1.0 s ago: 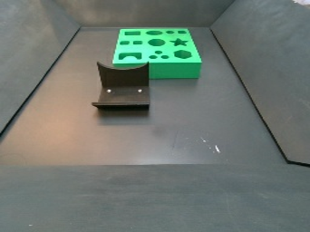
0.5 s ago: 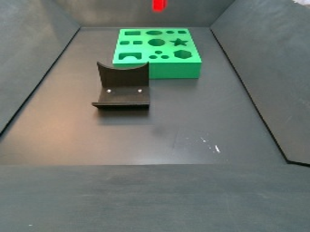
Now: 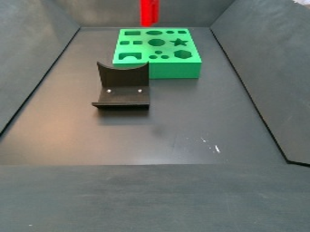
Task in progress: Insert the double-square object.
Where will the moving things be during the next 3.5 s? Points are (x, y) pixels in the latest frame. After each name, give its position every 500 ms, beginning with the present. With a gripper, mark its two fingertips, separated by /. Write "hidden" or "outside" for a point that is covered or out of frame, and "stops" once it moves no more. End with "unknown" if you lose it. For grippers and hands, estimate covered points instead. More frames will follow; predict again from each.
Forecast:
red double-square peg: (149, 10) (144, 18) (139, 22) (136, 23) (132, 24) (132, 30) (132, 36) (132, 40)
robot gripper: outside (145, 18)/(139, 16) (142, 19)/(137, 17) (137, 21)/(135, 19) (132, 23)/(132, 20) (132, 29)/(132, 26) (132, 35)/(132, 32) (132, 40)/(132, 37)

